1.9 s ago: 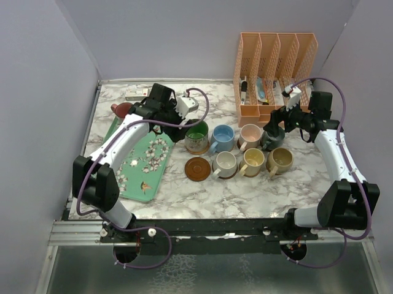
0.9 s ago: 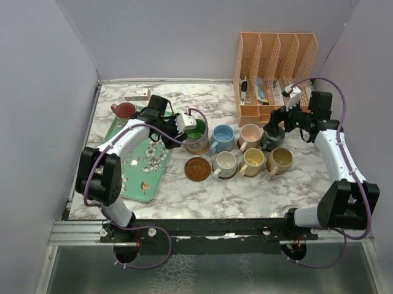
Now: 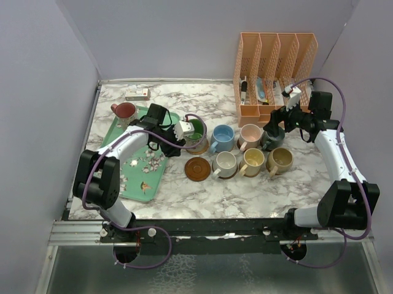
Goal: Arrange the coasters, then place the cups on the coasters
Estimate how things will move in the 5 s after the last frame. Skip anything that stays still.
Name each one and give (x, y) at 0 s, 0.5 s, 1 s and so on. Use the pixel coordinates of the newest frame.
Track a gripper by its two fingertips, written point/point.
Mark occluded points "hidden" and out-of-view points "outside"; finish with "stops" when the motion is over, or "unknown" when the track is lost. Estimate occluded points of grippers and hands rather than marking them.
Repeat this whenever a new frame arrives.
robot's left gripper: (178, 147)/(181, 155) (180, 148)/(183, 155) (179, 142)/(184, 151) (167, 123)/(176, 136) (135, 103)/(149, 113) (115, 97)/(130, 103) (117, 95)/(128, 101) (119, 100)/(128, 107) (121, 102)/(128, 108) (120, 105)/(127, 111) (120, 114)/(127, 120)

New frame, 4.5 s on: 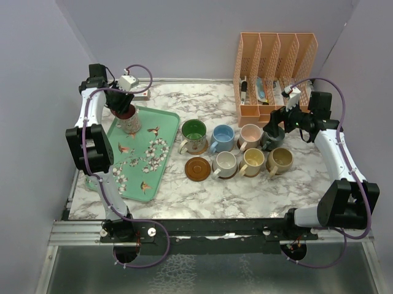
pink patterned mug with red interior: (128, 119) (130, 123) (133, 128) (134, 132) (134, 132) (134, 133) (136, 134) (140, 144) (153, 155) (174, 159) (186, 161)
robot's left gripper: (120, 106)/(127, 112) (120, 114)/(127, 120) (121, 124)/(129, 130) (121, 119)/(130, 125) (126, 116)/(133, 124) (133, 118)/(136, 124) (133, 123)/(134, 125) (136, 133)/(137, 134) (146, 146)/(147, 148) (169, 149)/(170, 150) (180, 151)/(181, 152)

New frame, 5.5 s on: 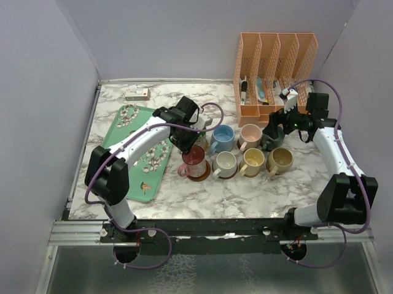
robot's left gripper: (188, 152)/(189, 153) (189, 152)/(191, 154) (189, 153)/(191, 154) (190, 151)/(192, 154) (191, 151)/(194, 154) (192, 151)/(195, 154) (192, 151)/(194, 153) (191, 151)/(193, 153) (191, 150)/(193, 152) (190, 146)/(193, 150) (174, 132)/(181, 137)
robot's right gripper: (263, 131)/(278, 121) (263, 131)/(278, 121) (263, 131)/(278, 121) (263, 131)/(278, 121) (263, 131)/(278, 121) (263, 131)/(278, 121) (263, 131)/(278, 122) (263, 131)/(278, 122) (263, 132)/(278, 122) (263, 132)/(278, 122) (268, 126)/(285, 117)

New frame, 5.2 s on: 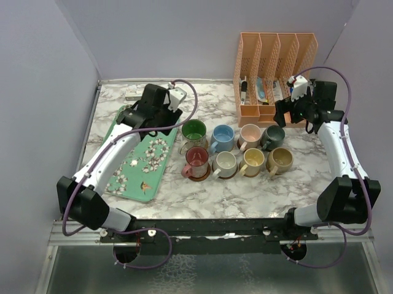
robot's left gripper: (158, 118)/(170, 126) (132, 99)/(156, 107) (125, 107)/(149, 112) (127, 106)/(151, 113) (125, 110)/(149, 118) (117, 108)/(143, 114) stops
robot's right gripper: (274, 118)/(293, 108) (279, 112)/(301, 105) (278, 119)/(301, 113) (279, 122)/(303, 112) stops

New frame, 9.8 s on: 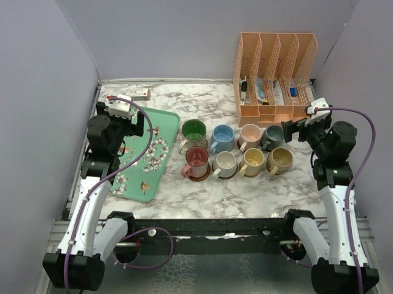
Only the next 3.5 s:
robot's right gripper: (283, 121)/(308, 111) (282, 121)/(308, 111) (283, 121)/(308, 111) (282, 121)/(308, 111) (282, 121)/(308, 111) (284, 121)/(310, 111) (289, 119)/(316, 111) (275, 127)/(297, 113)

